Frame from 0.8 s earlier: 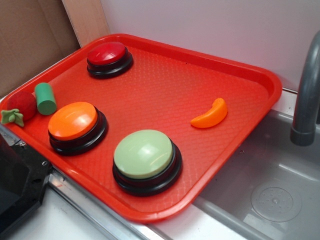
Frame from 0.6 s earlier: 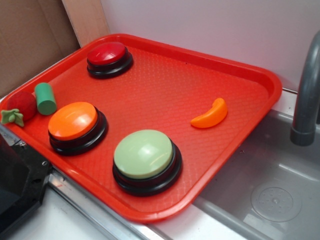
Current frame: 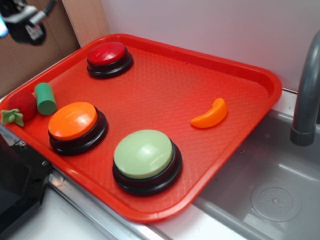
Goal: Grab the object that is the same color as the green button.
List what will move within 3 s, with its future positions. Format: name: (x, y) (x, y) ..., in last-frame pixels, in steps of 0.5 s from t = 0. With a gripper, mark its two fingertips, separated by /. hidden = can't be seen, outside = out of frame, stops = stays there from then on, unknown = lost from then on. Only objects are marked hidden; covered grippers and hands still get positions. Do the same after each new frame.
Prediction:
green cylinder block: (46, 99) (46, 99) (45, 99) (44, 100) (41, 101) (41, 101) (41, 104)
robot's right gripper: (7, 42)/(38, 47) (16, 87)/(49, 86) (21, 97)/(56, 91) (24, 100)/(58, 96) (29, 105)/(61, 101) (40, 107)/(68, 100) (44, 109)/(65, 103)

